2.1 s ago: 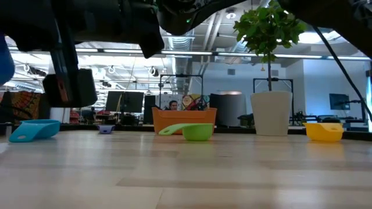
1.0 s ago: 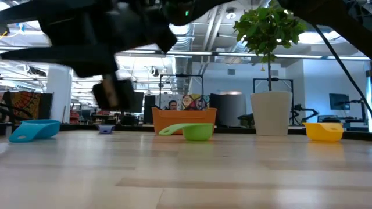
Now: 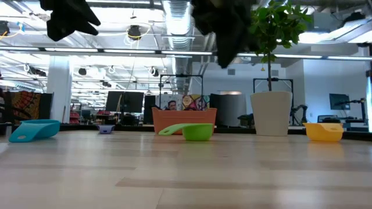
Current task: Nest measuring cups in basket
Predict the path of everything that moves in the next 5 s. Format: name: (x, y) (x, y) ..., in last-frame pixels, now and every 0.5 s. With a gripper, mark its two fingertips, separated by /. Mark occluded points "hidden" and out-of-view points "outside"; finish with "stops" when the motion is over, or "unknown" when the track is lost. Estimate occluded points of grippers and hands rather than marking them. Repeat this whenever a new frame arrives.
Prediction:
yellow measuring cup: (324, 131) (324, 131) (324, 131) (324, 131) (316, 129) (291, 123) (235, 97) (147, 72) (51, 45) (15, 31) (10, 24)
robot's left gripper: (98, 32)/(99, 24) (109, 46)/(112, 41) (117, 56)/(121, 51) (121, 57)/(125, 52) (121, 57)/(125, 51) (114, 59)/(117, 52) (105, 52)/(107, 47) (84, 40)/(86, 34) (71, 28)/(72, 21) (69, 30)/(70, 24) (72, 31)/(73, 25)
robot's right gripper: (219, 65)/(223, 69) (275, 88)/(279, 90) (319, 113)/(329, 114) (325, 124)/(335, 124) (328, 128)/(332, 128) (303, 126)/(304, 126) (245, 96)/(245, 96) (164, 80)/(164, 80) (69, 54)/(69, 54) (22, 35)/(23, 36) (3, 14)/(4, 15)

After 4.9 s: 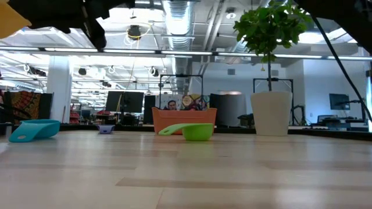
yellow measuring cup: (10, 21) (10, 33) (9, 45) (7, 50) (6, 55) (5, 61) (10, 77) (22, 96) stops
robot's left gripper: (71, 31)/(72, 25) (76, 31)/(77, 26) (77, 33)/(79, 27) (79, 37)/(81, 32) (81, 36)/(84, 30) (83, 34)/(85, 29) (83, 34)/(86, 29) (82, 34)/(84, 29) (46, 40)/(44, 32) (40, 53)/(37, 46) (38, 53)/(34, 46)
robot's right gripper: outside/(1, 11) outside outside outside outside outside outside outside/(14, 60) (81, 69)/(87, 75) (66, 77)/(70, 81) (38, 119)/(41, 120)

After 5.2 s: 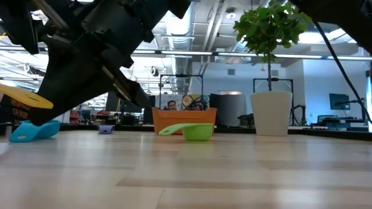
yellow measuring cup: (22, 96) hidden hidden hidden hidden hidden (2, 86) (3, 87) (10, 91) (14, 92) (13, 92)
robot's left gripper: (38, 53)/(34, 46) (38, 53)/(34, 46) outside outside outside outside outside outside outside outside outside
robot's right gripper: (33, 117)/(34, 118) outside (6, 103)/(8, 105) (10, 115)/(12, 116) (26, 83)/(26, 84) (29, 94)/(31, 94) (32, 94)/(33, 95) (6, 78)/(7, 79) (11, 79)/(12, 80) (3, 60)/(4, 60) (46, 95)/(47, 95)

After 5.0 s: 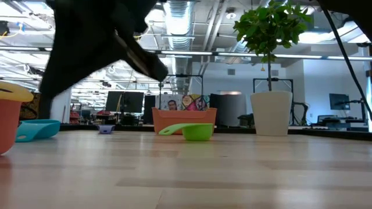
large coral measuring cup: (8, 124) (11, 124) (14, 124) stops
robot's left gripper: outside outside outside outside outside (31, 11)/outside (35, 21)/(29, 11) (53, 23)/(51, 14) (67, 30)/(68, 23) (66, 35)/(68, 28) (68, 41)/(70, 34)
robot's right gripper: (46, 95)/(47, 95) outside (31, 110)/(33, 111) (50, 72)/(52, 73) (142, 26)/(143, 27) (186, 63)/(188, 63) (198, 104)/(210, 104) (186, 96)/(198, 98) (181, 19)/(187, 27) (197, 52)/(200, 60) (209, 104)/(215, 108)

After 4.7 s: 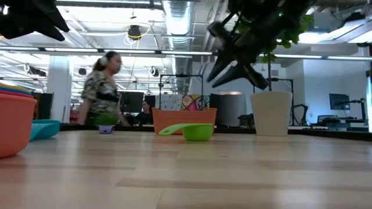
green measuring cup: (192, 131) (192, 131) (192, 131) (185, 126) (169, 128) (169, 132) (170, 134) (166, 134) (142, 131) (141, 132) (123, 132)
robot's left gripper: (66, 37)/(68, 29) (64, 45)/(66, 39) (68, 50)/(70, 45) (67, 50)/(70, 45) (67, 50)/(69, 45) (67, 50)/(69, 45) (65, 51)/(67, 46) (65, 51)/(67, 46) (63, 52)/(64, 47) stops
robot's right gripper: (204, 79)/(209, 85) (216, 110)/(222, 113) (209, 116)/(223, 123) (199, 128)/(209, 133) (188, 122)/(195, 126) (183, 118)/(193, 125) (183, 109)/(189, 116) (209, 131)/(217, 135) (134, 116)/(143, 125) (130, 103)/(138, 110) (137, 108)/(145, 114)

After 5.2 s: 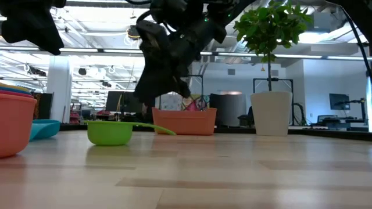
yellow measuring cup: (11, 88) (11, 88) (11, 88) (7, 88) (2, 88) hidden hidden hidden hidden hidden hidden
green measuring cup: (116, 132) (121, 132) (123, 132) (103, 105) (72, 65) (62, 49) (17, 10) (9, 34) (3, 48) hidden hidden
dark blue measuring cup: (13, 102) (13, 102) (13, 102) (9, 101) (3, 99) hidden hidden hidden hidden hidden hidden
large coral measuring cup: (16, 124) (16, 124) (16, 124) (11, 121) (3, 111) (1, 105) stops
robot's left gripper: (62, 53)/(64, 48) (62, 52)/(65, 47) (63, 52)/(66, 47) (59, 53)/(61, 48) (52, 45)/(53, 38) (52, 42)/(53, 35) (45, 46)/(46, 39) (40, 47)/(41, 40) (40, 47)/(41, 40) (40, 45)/(42, 37) outside
robot's right gripper: (134, 95)/(140, 101) (123, 107)/(135, 118) (130, 122)/(141, 129) (125, 102)/(126, 103) (91, 43)/(91, 43) (93, 17)/(93, 17) outside outside outside outside/(11, 69) (69, 32)/(80, 47)

